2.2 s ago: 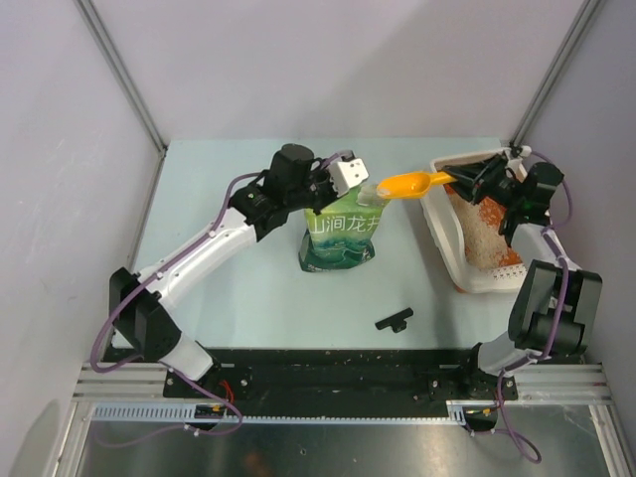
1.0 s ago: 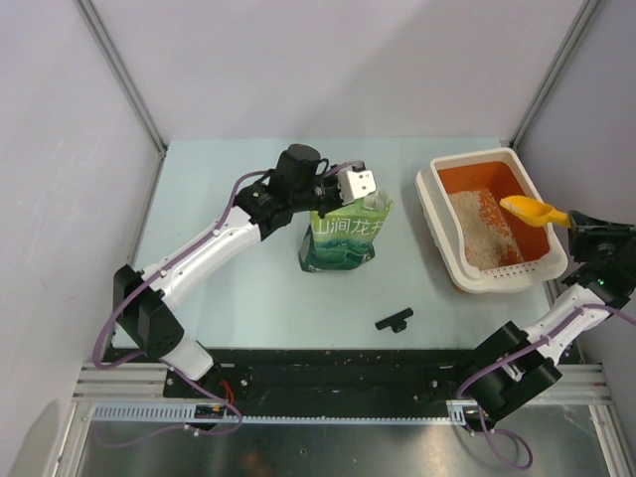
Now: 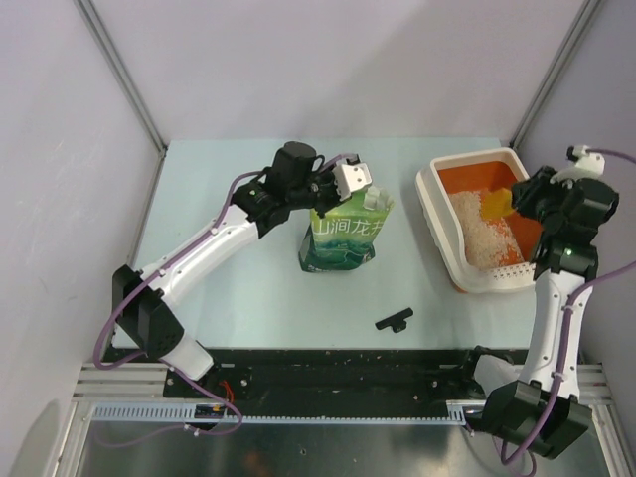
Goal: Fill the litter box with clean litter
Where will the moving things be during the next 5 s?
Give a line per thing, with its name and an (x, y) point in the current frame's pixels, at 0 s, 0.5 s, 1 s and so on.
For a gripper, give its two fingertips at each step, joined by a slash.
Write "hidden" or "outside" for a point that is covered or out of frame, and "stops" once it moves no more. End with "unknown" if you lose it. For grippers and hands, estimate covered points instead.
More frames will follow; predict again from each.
yellow plastic scoop: (501, 203) (416, 173) (382, 188) (374, 200) (370, 206) (366, 210) hidden (356, 214) (365, 207) (372, 203) (371, 203)
robot's left gripper: (350, 195)/(350, 195) (342, 195)/(342, 195) (339, 197)/(339, 197) (338, 197)/(338, 197) (339, 200)/(339, 200) (341, 204)/(341, 204) (341, 211)/(341, 211) (338, 205)/(338, 205) (334, 199)/(334, 199) stops
robot's right gripper: (514, 185)/(522, 187) (413, 152)/(417, 149) (389, 169)/(392, 164) (361, 185)/(367, 181) (365, 198)/(373, 196) (361, 211)/(368, 210) (356, 216)/(363, 217) (363, 198)/(366, 202) (381, 192)/(382, 197) (392, 187)/(391, 192) (389, 186)/(388, 191)

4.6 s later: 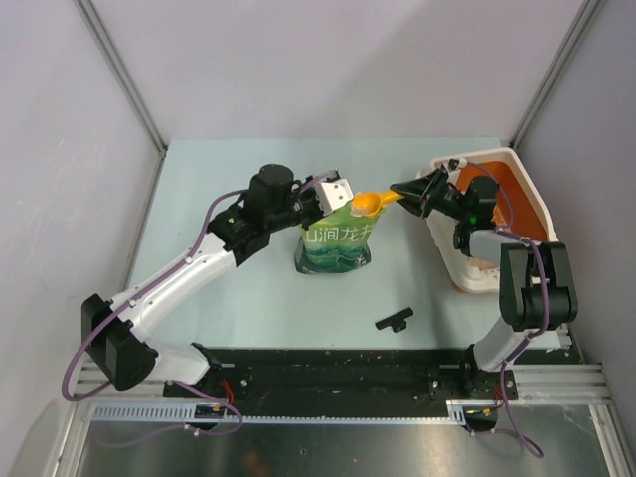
yellow plastic scoop: (373, 203) (371, 203) (380, 203) (388, 202) (421, 190) (471, 185) (511, 197) (529, 229) (539, 229) (515, 192) (467, 169)
robot's left gripper: (332, 198)/(332, 198) (334, 198)/(334, 198) (335, 198)/(335, 198) (336, 197)/(336, 197) (338, 196)/(338, 196) (342, 195)/(342, 195) (345, 197)/(345, 197) (346, 212)/(346, 212) (348, 218)/(348, 218) (347, 214)/(347, 214) (344, 204)/(344, 204)
robot's right gripper: (391, 187)/(390, 192) (389, 186)/(388, 191) (407, 187)/(406, 191) (421, 185)/(420, 189) (451, 178)/(449, 183) (525, 177)/(522, 182) (550, 194)/(550, 199) (555, 227)/(557, 235) (575, 229)/(579, 236) (523, 174)/(532, 176) (478, 158)/(486, 157)

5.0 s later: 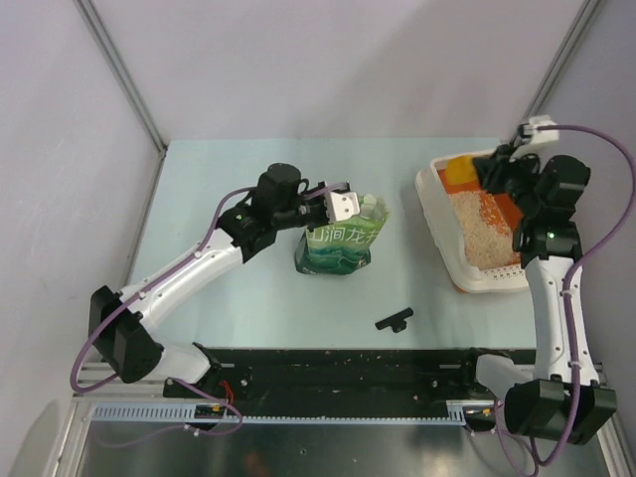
yellow plastic scoop: (466, 169) (404, 255) (397, 267) (391, 252) stops
green litter bag: (340, 236) (333, 230) stops
robot's left gripper: (344, 204)/(344, 204) (318, 188)/(318, 188) (309, 196)/(309, 196) (316, 196)/(316, 196) (322, 191)/(322, 191) (321, 190)/(321, 190) (320, 191)/(320, 191) (320, 191)/(320, 191) (315, 165)/(320, 172) (310, 134)/(310, 134) (346, 179)/(346, 179)
robot's right gripper: (475, 159)/(483, 157) (405, 233)/(410, 230) (392, 242)/(398, 239) (396, 210)/(411, 203) (375, 212)/(384, 197) (365, 221)/(369, 207) (358, 216)/(363, 203) (352, 210)/(354, 203) (351, 205)/(352, 204) stops

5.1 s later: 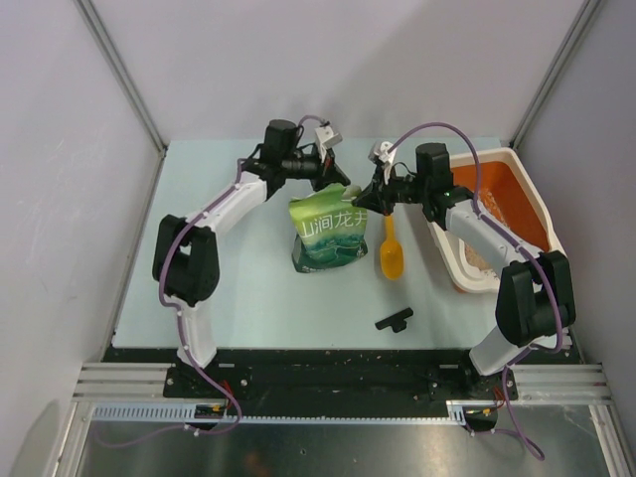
robot's left gripper: (350, 183)/(350, 183) (356, 191)/(356, 191) (344, 180)/(344, 180) (306, 171)/(306, 171) (286, 175)/(286, 175) (281, 177)/(281, 177) (277, 184)/(277, 184) (275, 196)/(284, 213) (314, 209)/(316, 214) (315, 196)/(315, 196) (318, 199)/(318, 200)
robot's right gripper: (353, 202)/(353, 202) (356, 202)/(357, 201) (364, 204)/(370, 193) (360, 203)/(365, 188) (352, 199)/(354, 186) (349, 199)/(348, 192) (349, 201)/(348, 200) (348, 199)/(348, 199) (348, 210)/(348, 210) (354, 210)/(354, 210) (345, 215)/(347, 209)

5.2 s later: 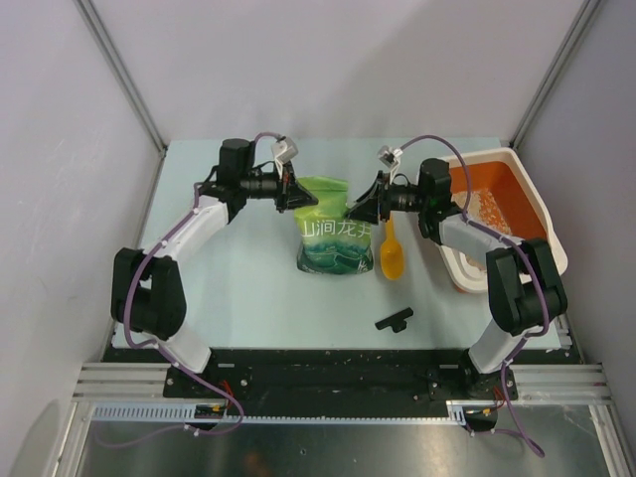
green litter bag: (333, 228) (333, 228) (334, 230) (335, 232) (336, 232) (341, 231) (344, 237) (345, 242) stops
robot's left gripper: (318, 201)/(318, 201) (317, 201)/(317, 201) (307, 208)/(312, 210) (309, 213)/(309, 213) (309, 212)/(309, 212) (306, 165)/(314, 184) (346, 205)/(347, 225) (345, 216)/(345, 216) (340, 223)/(340, 223) stops
robot's right gripper: (344, 215)/(345, 210) (347, 213)/(348, 212) (349, 216)/(349, 216) (351, 217)/(351, 217) (351, 217)/(351, 217) (358, 210)/(358, 210) (358, 210)/(358, 210) (364, 205)/(365, 209) (371, 180)/(376, 174) (359, 227)/(358, 208) (353, 236)/(350, 219)

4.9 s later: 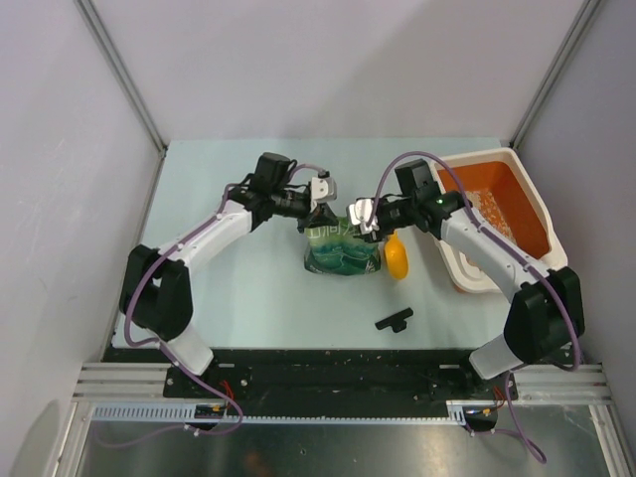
robot's left gripper: (337, 222)/(337, 222) (337, 218)/(337, 218) (330, 214)/(330, 216) (323, 220)/(323, 220) (312, 217)/(313, 228) (337, 217)/(337, 229) (335, 226)/(335, 226) stops
robot's right gripper: (354, 236)/(350, 218) (352, 226)/(350, 212) (357, 220)/(357, 218) (358, 222)/(358, 221) (355, 223)/(356, 222) (355, 223)/(355, 223) (361, 225)/(361, 221) (342, 236)/(341, 221) (340, 225)/(340, 217) (342, 221)/(342, 221) (396, 226)/(398, 214)

